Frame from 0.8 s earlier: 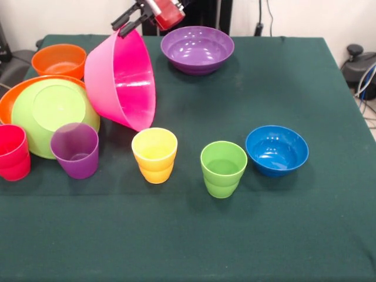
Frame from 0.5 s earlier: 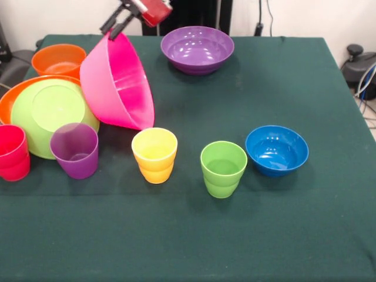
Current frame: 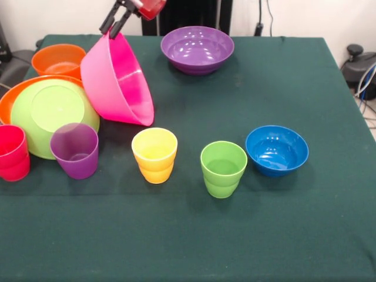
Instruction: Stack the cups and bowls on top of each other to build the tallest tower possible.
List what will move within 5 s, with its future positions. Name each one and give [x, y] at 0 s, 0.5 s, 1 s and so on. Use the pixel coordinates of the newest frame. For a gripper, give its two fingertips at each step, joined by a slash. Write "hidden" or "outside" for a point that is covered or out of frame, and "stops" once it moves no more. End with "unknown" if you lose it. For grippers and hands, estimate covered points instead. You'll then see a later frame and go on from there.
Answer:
large pink bowl: [116, 81] [123, 81] [129, 80] [129, 78] [126, 78] [128, 76] [129, 72] [130, 69] [132, 66] [134, 63] [138, 64]
gripper: [108, 35]/[108, 35] [127, 37]/[127, 37] [142, 40]/[142, 40] [143, 39]/[143, 39] [141, 38]/[141, 38] [141, 34]/[141, 34] [148, 29]/[148, 29] [147, 26]/[147, 26] [147, 21]/[147, 21] [151, 20]/[151, 20] [160, 21]/[160, 21]

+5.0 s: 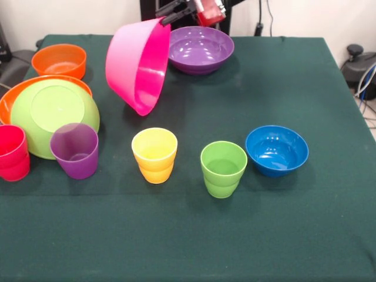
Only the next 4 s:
large pink bowl: [138, 64] [156, 70] [173, 76] [175, 83] [173, 87] [166, 91] [155, 99] [150, 108] [150, 108]
gripper: [160, 21]/[160, 21] [185, 30]/[185, 30] [207, 45]/[207, 45] [213, 58]/[213, 55] [204, 66]/[203, 50] [200, 72]/[196, 57] [199, 86]/[188, 74] [204, 89]/[187, 81] [193, 70]/[179, 62]

